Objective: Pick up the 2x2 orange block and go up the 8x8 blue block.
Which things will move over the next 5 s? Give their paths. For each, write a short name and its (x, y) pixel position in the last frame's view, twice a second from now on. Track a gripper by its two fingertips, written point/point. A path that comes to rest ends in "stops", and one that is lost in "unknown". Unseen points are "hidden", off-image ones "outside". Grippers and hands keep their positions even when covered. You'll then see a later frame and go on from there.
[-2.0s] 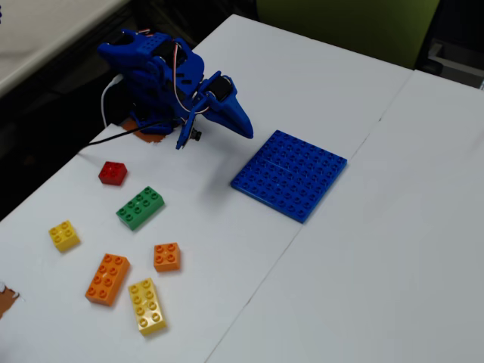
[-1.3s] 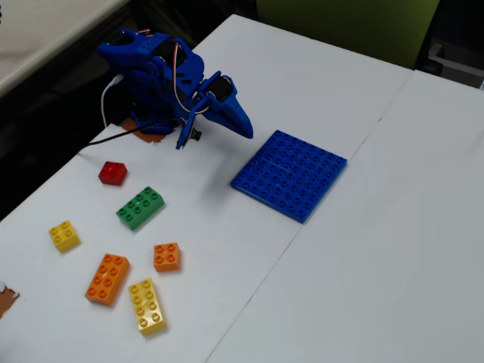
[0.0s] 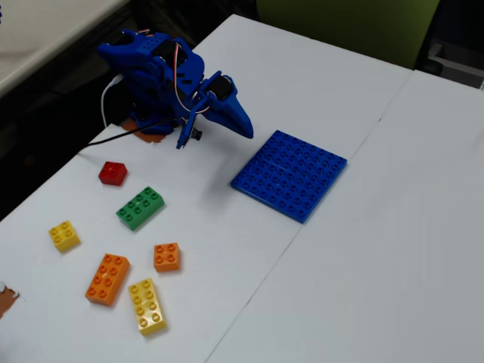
blue gripper: (250, 138)/(253, 136) (240, 134)/(244, 131) (220, 154)/(225, 150) (191, 189)/(199, 185) (167, 220)/(178, 217) (160, 237)/(178, 234) (152, 253)/(179, 251) (149, 259)/(185, 253) (149, 262)/(188, 254) (151, 264)/(180, 259) (151, 264)/(178, 260)

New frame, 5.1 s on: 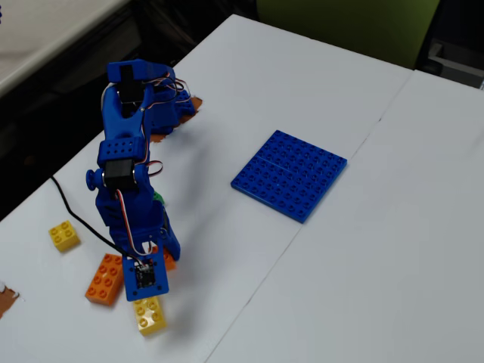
orange 2x2 block: (163, 259) (166, 232) (197, 179) (242, 132) (276, 115) (288, 120) (291, 129) (290, 131) (288, 134) stops
blue gripper: (151, 264)/(178, 260) (154, 239)/(181, 233) (184, 188)/(211, 177) (232, 146)/(255, 129) (267, 129)/(286, 110) (280, 133)/(297, 114) (284, 143)/(299, 123) (282, 145)/(298, 125) (280, 147)/(297, 127) stops

